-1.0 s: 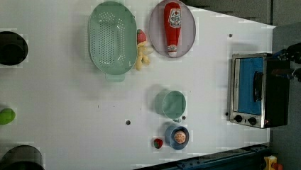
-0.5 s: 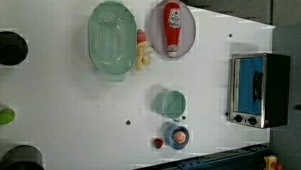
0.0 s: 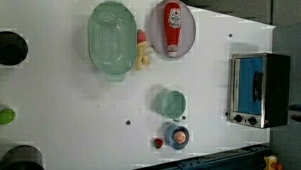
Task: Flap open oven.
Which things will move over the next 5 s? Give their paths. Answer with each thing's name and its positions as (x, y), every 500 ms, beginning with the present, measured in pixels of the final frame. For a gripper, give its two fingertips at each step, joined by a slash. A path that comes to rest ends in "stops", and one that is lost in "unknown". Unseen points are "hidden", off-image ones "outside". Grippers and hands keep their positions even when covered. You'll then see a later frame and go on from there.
blue oven door with black handle: (250, 86) (250, 86) (250, 86) (250, 86) (250, 86) (250, 86) (250, 86) (249, 86) (245, 86) (237, 86) (228, 85)
robot gripper: (287, 108)/(285, 119) (278, 111)/(278, 115) (279, 101)/(279, 104) (274, 96)/(274, 99) (269, 91)/(269, 93) (260, 89)/(260, 91) (257, 87)/(257, 90) (256, 87)/(256, 90) (246, 87)/(246, 89) (229, 86)/(229, 89) (215, 86)/(215, 88)

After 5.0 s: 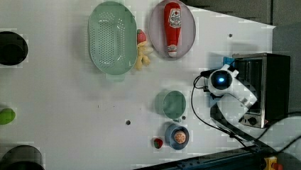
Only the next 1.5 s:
robot gripper: (214, 86)/(214, 88) (212, 85)/(212, 88) (233, 79)/(233, 82) (255, 73)/(254, 77)

